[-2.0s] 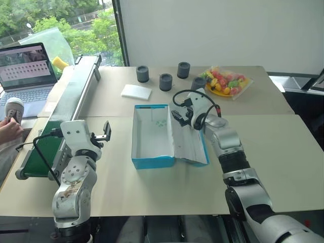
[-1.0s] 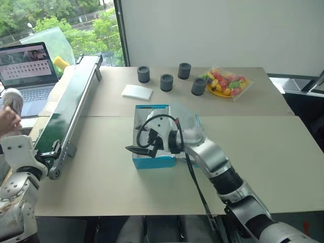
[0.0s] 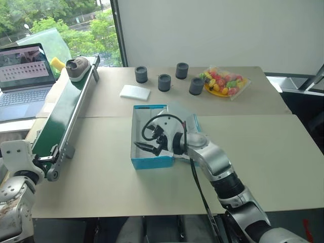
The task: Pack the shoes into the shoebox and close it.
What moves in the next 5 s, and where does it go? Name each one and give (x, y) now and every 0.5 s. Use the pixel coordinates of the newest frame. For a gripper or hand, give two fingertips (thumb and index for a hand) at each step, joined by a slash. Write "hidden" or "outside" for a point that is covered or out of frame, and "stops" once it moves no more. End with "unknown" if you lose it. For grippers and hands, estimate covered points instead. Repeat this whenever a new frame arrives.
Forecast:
grey sneaker with white sole: (78, 69) (71, 82) (63, 98) (53, 116) (46, 129) (40, 139) (68, 100) (104, 101) (139, 102) (139, 100) (142, 104)
left gripper: (27, 145)/(57, 145) (26, 149)/(57, 151) (27, 151)/(58, 152) (23, 149)/(55, 151) (25, 150)/(52, 152) (27, 149)/(49, 151) (57, 114)/(81, 114) (91, 114)/(113, 116) (126, 114)/(145, 117) (125, 114)/(144, 118) (121, 125)/(143, 135)
right gripper: (134, 142)/(145, 127) (131, 134)/(144, 119) (134, 128)/(148, 115) (134, 125)/(149, 113) (136, 123)/(150, 112) (138, 120)/(152, 109) (133, 114)/(146, 105) (134, 105)/(145, 99) (135, 96)/(143, 93) (139, 98)/(143, 96) (144, 100)/(147, 99)

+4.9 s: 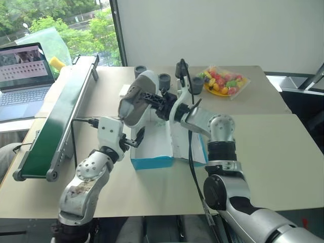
grey sneaker with white sole: (138, 99) (155, 128) (153, 135) (153, 134) stops
grey sneaker with white sole: hidden hidden hidden hidden hidden (61, 52) (73, 62) (71, 75) (64, 90) (55, 108) (46, 127)
left gripper: (120, 119)/(145, 127) (123, 148)/(137, 169) (119, 150)/(135, 170) (117, 148)/(133, 168) (109, 137)/(127, 154) (44, 140)/(72, 143) (25, 147)/(57, 147) (24, 149)/(56, 149) (21, 149)/(54, 149) (18, 153)/(52, 153) (15, 157)/(49, 158)
right gripper: (141, 95)/(145, 94) (154, 123)/(157, 120) (151, 130)/(154, 125) (148, 130)/(151, 125) (139, 101)/(147, 96) (127, 126)/(139, 112) (121, 139)/(134, 122) (120, 141)/(132, 123) (118, 144)/(129, 125) stops
human hand: outside outside outside outside outside (57, 49)/(58, 39) (48, 58)/(49, 50) outside outside outside outside

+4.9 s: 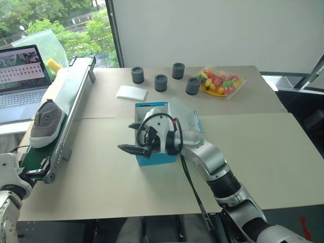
grey sneaker with white sole: (47, 125) (42, 137) (39, 144) (57, 117) (107, 106) (133, 109) (133, 106) (135, 91) (139, 85) (139, 106) (140, 126)
left gripper: (15, 157)/(49, 157) (15, 159)/(48, 160) (18, 159)/(46, 161) (40, 138)/(63, 139) (91, 124)/(110, 128) (116, 123)/(134, 129) (117, 122)/(135, 129) (116, 124)/(131, 131) (115, 127)/(128, 138) (111, 130)/(122, 148) (107, 134)/(117, 158)
right gripper: (117, 146)/(128, 126) (118, 141)/(130, 122) (118, 137)/(131, 119) (118, 127)/(132, 115) (123, 113)/(134, 107) (130, 106)/(136, 103) (134, 103)/(138, 102) (138, 89)/(142, 87) (141, 82)/(146, 79) (139, 99)/(143, 96) (137, 117)/(140, 112)

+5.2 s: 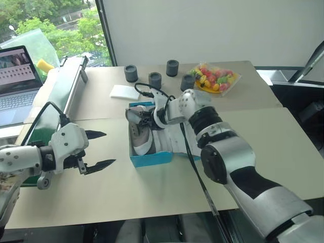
grey sneaker with white sole: (150, 135) (154, 135) (156, 139) (157, 135) (158, 135) (158, 135) (156, 135) (158, 135) (160, 135) stops
grey sneaker with white sole: (140, 130) (143, 134) (143, 141) (142, 136) (143, 136) (143, 137) (141, 138) (143, 138) (145, 138) stops
left gripper: (107, 134)/(116, 159) (107, 131)/(117, 156) (107, 129)/(117, 154) (106, 128)/(116, 153) (105, 126)/(116, 151) (106, 125)/(117, 151) (104, 124)/(115, 149) (103, 122)/(115, 147) (105, 126)/(117, 150) (109, 133)/(121, 156) (113, 132)/(126, 155)
right gripper: (137, 120)/(139, 115) (139, 128)/(141, 124) (139, 137)/(142, 132) (134, 132)/(142, 121) (127, 103)/(131, 100) (138, 118)/(141, 114) (132, 131)/(135, 128) (133, 133)/(137, 130) (145, 115)/(148, 112) (165, 110)/(168, 106) (183, 188)/(191, 175)

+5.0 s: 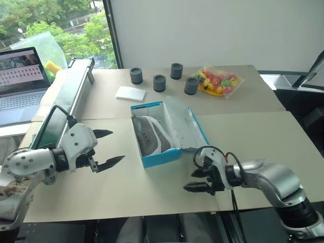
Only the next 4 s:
blue shoebox with hinged lid: (169, 133) (170, 132) (169, 133) (171, 131) (172, 124) (157, 130) (151, 133) (149, 133) (151, 134)
left gripper: (113, 132)/(126, 155) (114, 131)/(125, 154) (115, 129)/(126, 153) (115, 127)/(126, 151) (114, 127)/(126, 151) (108, 121)/(120, 145) (105, 120)/(119, 144) (100, 123)/(116, 146) (98, 123)/(114, 147)
right gripper: (183, 188)/(191, 175) (185, 171)/(192, 163) (185, 156)/(188, 150) (194, 147)/(197, 143) (195, 131)/(199, 128) (162, 113)/(165, 111) (130, 118)/(136, 115) (120, 129)/(127, 124) (129, 125)/(135, 120)

